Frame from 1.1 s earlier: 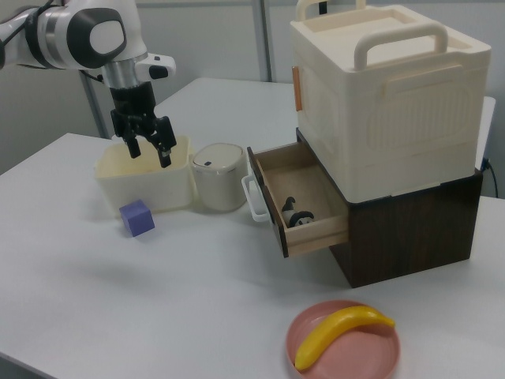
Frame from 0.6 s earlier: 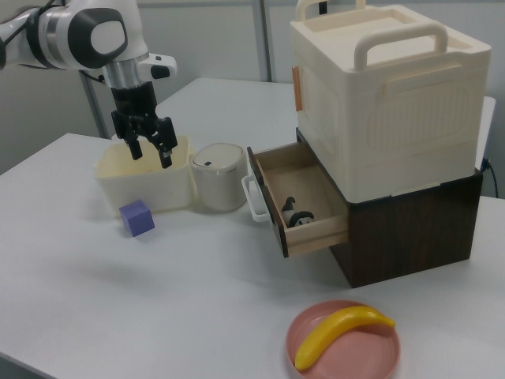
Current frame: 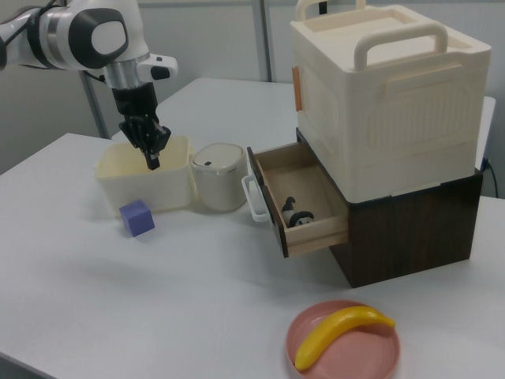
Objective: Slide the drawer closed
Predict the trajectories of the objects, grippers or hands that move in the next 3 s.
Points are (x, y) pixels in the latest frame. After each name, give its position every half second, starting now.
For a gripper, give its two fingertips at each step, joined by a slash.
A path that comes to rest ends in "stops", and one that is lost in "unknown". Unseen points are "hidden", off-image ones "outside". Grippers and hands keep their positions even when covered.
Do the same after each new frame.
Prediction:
wooden drawer with white handle: (298, 197) (298, 197) (299, 197) (325, 190) (347, 184) stops
gripper: (156, 169)/(156, 168) (190, 194)/(189, 194) (234, 205)/(234, 205) (283, 188)/(283, 188) (301, 185)/(300, 185) (235, 191)/(235, 190) (194, 165)/(175, 160)

